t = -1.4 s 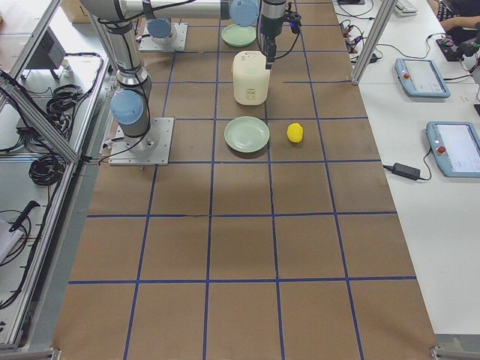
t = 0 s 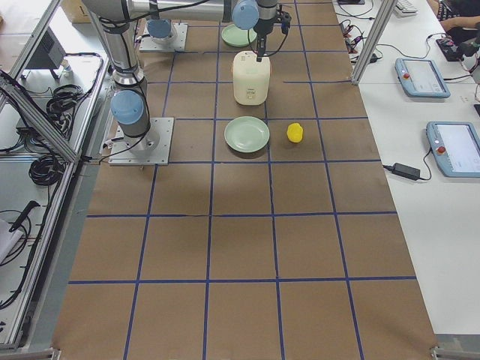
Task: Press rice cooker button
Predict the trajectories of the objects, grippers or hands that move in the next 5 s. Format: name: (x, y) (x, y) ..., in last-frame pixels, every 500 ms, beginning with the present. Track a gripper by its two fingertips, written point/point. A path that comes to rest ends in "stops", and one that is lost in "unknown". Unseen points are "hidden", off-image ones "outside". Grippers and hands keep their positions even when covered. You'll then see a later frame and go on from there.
cream rice cooker lid: (251, 64) (251, 64) (251, 64) (251, 64) (251, 64) (251, 64) (251, 64) (251, 64) (250, 55) (250, 44) (250, 37)
black robot gripper: (258, 61)/(260, 61) (259, 65)/(262, 65) (258, 69)/(261, 69) (257, 72)/(259, 72) (255, 71)/(257, 71) (252, 71)/(255, 71) (252, 71)/(255, 71) (253, 72)/(256, 72) (258, 66)/(261, 66) (264, 59)/(267, 59) (269, 54)/(271, 54)

